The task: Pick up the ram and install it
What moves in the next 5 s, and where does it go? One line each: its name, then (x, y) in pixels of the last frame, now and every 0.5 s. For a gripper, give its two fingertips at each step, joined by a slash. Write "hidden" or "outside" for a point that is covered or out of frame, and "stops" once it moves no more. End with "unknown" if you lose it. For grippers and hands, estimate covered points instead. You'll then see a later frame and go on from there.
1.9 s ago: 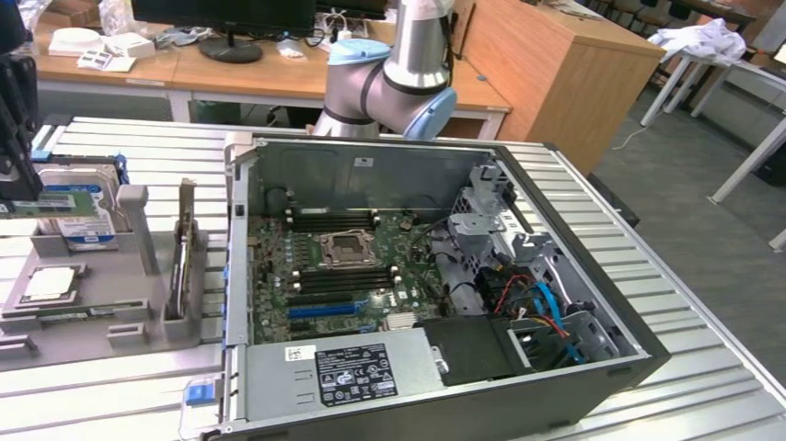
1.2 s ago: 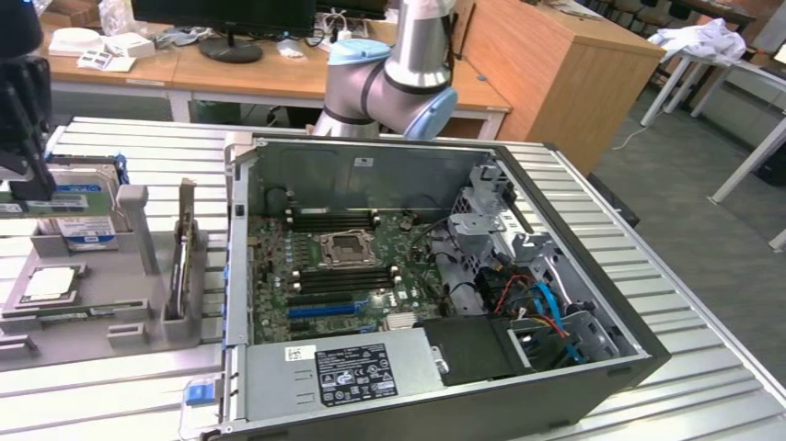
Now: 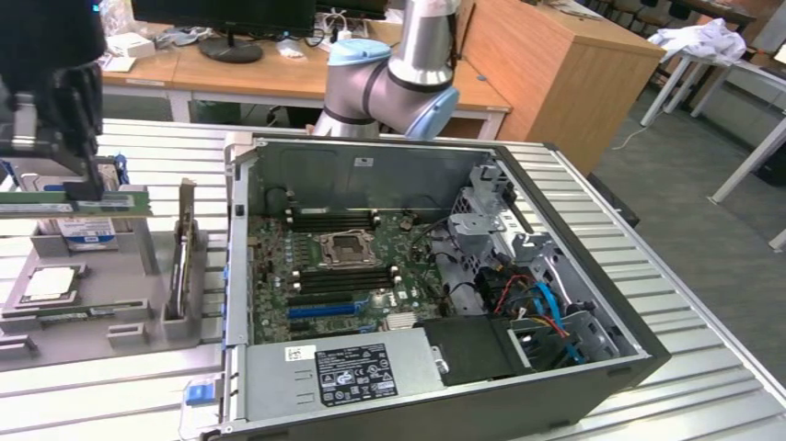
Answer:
green RAM stick: (61, 205) (81, 205) (99, 205) (118, 205) (134, 205) (151, 205) (166, 205) (181, 205) (199, 205) (219, 205) (239, 205)
robot gripper: (86, 202)/(90, 197) (108, 202)/(111, 197) (129, 202)/(131, 197) (148, 202)/(151, 197) (165, 202)/(167, 197) (181, 202)/(183, 197) (194, 202)/(195, 197) (209, 202)/(210, 197) (226, 202)/(227, 197) (246, 202)/(247, 197) (267, 202)/(267, 197)

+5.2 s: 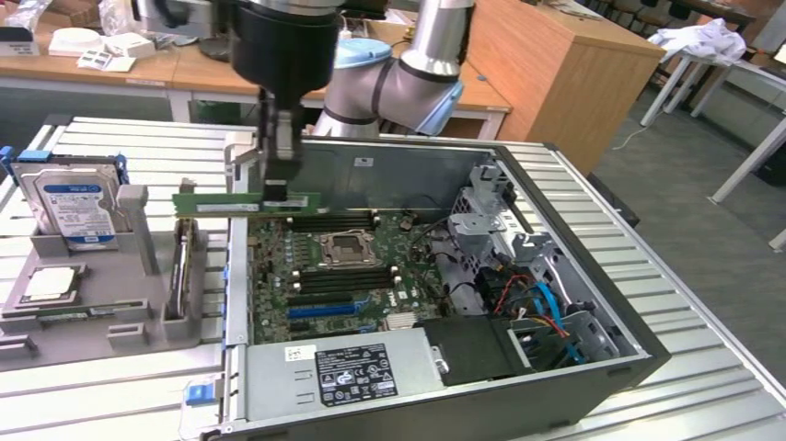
green RAM stick: (247, 205) (267, 206) (285, 206) (304, 206) (321, 207) (333, 207) (346, 208) (359, 208) (361, 208) (360, 204) (359, 198)
robot gripper: (275, 202)/(275, 197) (293, 202)/(293, 197) (313, 202)/(313, 197) (331, 203)/(331, 198) (349, 203)/(348, 198) (361, 204)/(360, 199) (373, 204)/(372, 199) (386, 205)/(384, 200) (388, 203)/(387, 198) (386, 200)/(385, 195) (384, 195)/(382, 190)

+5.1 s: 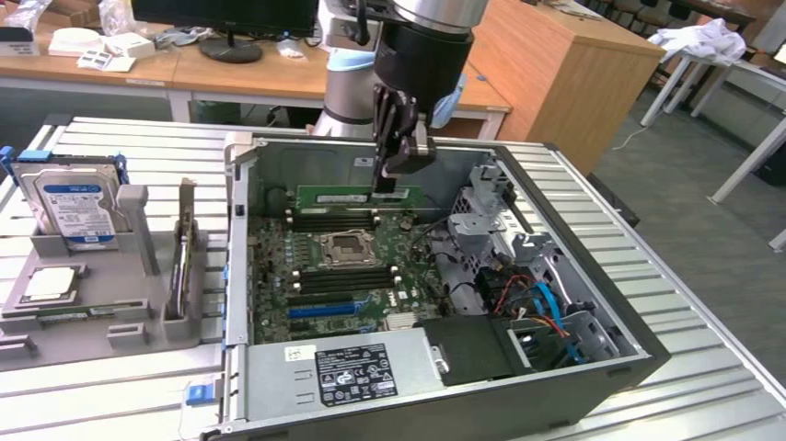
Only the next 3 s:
green RAM stick: (359, 197) (357, 193) (355, 188) stops
robot gripper: (383, 194)/(382, 189) (382, 189)/(380, 184) (380, 185)/(379, 180) stops

